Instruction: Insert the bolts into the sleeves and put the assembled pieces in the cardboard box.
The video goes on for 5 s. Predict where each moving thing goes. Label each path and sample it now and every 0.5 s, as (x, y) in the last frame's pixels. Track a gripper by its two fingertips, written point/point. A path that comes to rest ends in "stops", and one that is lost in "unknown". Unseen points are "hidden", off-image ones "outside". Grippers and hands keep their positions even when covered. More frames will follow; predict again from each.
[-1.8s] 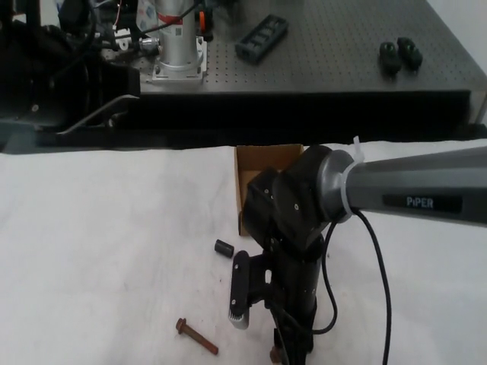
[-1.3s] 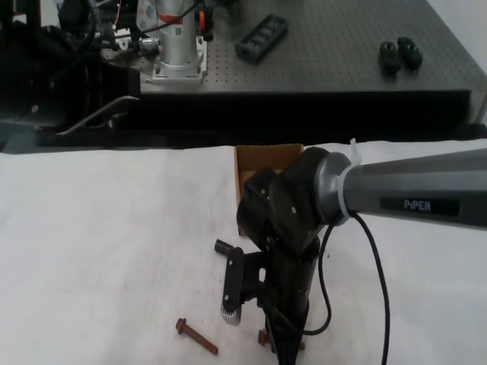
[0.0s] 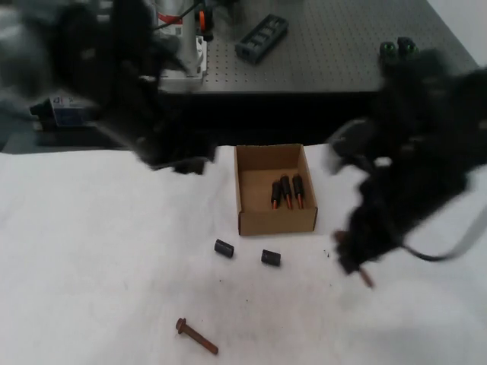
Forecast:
rusty flange bolt: (354, 259) (387, 291) (413, 317) (413, 317) (406, 295) (366, 181) (312, 71) (310, 50) (306, 68) (298, 82) (276, 104)
black cylindrical sleeve: (224, 248) (224, 248) (224, 248) (224, 248) (235, 236) (276, 173) (290, 126) (291, 124) (291, 134) (289, 126) (278, 91)
left gripper: (207, 158)/(212, 141) (212, 205)/(219, 188) (217, 246)/(226, 228) (220, 261)/(227, 239) (234, 247)/(238, 231) (278, 185)/(280, 168) (298, 144)/(291, 122) (300, 144)/(292, 122) (299, 155)/(292, 132) (297, 146)/(290, 125) (279, 100)/(278, 88)
right gripper: (342, 258)/(347, 244) (375, 287)/(380, 273) (400, 311)/(406, 297) (399, 311)/(406, 297) (394, 288)/(399, 275) (357, 169)/(361, 159) (304, 53)/(312, 40) (304, 27)/(314, 15) (298, 50)/(307, 37) (293, 67)/(302, 54) (312, 92)/(317, 75)

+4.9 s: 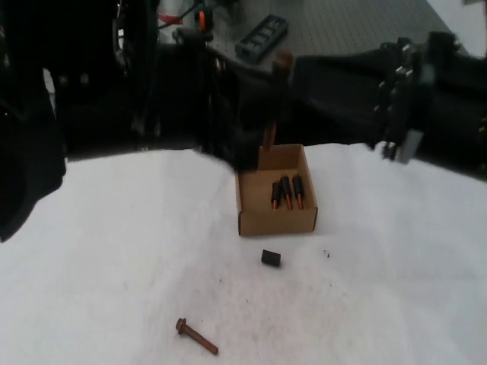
rusty flange bolt: (276, 102) (274, 115) (269, 171) (259, 195) (250, 202) hidden hidden hidden (249, 203) hidden hidden
black cylindrical sleeve: (279, 87) (274, 106) (265, 181) (259, 188) (250, 200) hidden hidden hidden (248, 202) hidden hidden
rusty flange bolt: (196, 336) (196, 336) (196, 336) (196, 336) (196, 336) (196, 336) (196, 336) (265, 321) (333, 305) (403, 360) (406, 362)
left gripper: (282, 99)/(278, 84) (269, 105)/(282, 104) (263, 162)/(276, 161) (252, 155)/(267, 149) (240, 109)/(261, 95) (135, 91)/(132, 78) (111, 94)/(108, 80) (159, 140)/(160, 125) (208, 186)/(212, 170) (256, 230)/(265, 215) (258, 266)/(268, 245)
right gripper: (291, 85)/(297, 67) (395, 120)/(399, 106) (399, 160)/(404, 145) (373, 197)/(377, 181) (328, 247)/(331, 231) (193, 327)/(204, 319) (191, 346)/(198, 333) (256, 323)/(263, 310) (320, 300)/(328, 287) outside outside

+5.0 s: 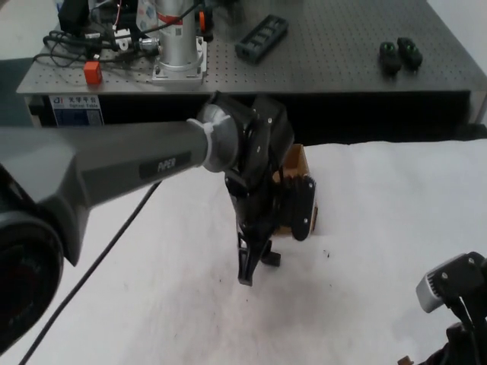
rusty flange bolt: (406, 362) (403, 363) (401, 299) (396, 192) (339, 93) (320, 90) (320, 90) (318, 95) (311, 100) (293, 118) (290, 120)
black cylindrical sleeve: (271, 258) (271, 261) (285, 234) (305, 186) (308, 195) (311, 167) (310, 167) (308, 152) (304, 133) (294, 108) (291, 112)
left gripper: (258, 266)/(268, 245) (267, 275)/(276, 257) (286, 244)/(289, 229) (308, 197)/(307, 181) (314, 212)/(309, 191) (318, 183)/(313, 163) (317, 182)/(310, 161) (315, 165)/(308, 147) (310, 144)/(304, 127) (295, 114)/(296, 101) (285, 113)/(298, 111)
right gripper: outside outside outside (388, 181)/(396, 169) (332, 82)/(342, 66) (314, 75)/(323, 59) (313, 77)/(323, 59) (305, 105)/(316, 85) (310, 119)/(321, 98) (363, 106)/(371, 87) (401, 141)/(407, 125)

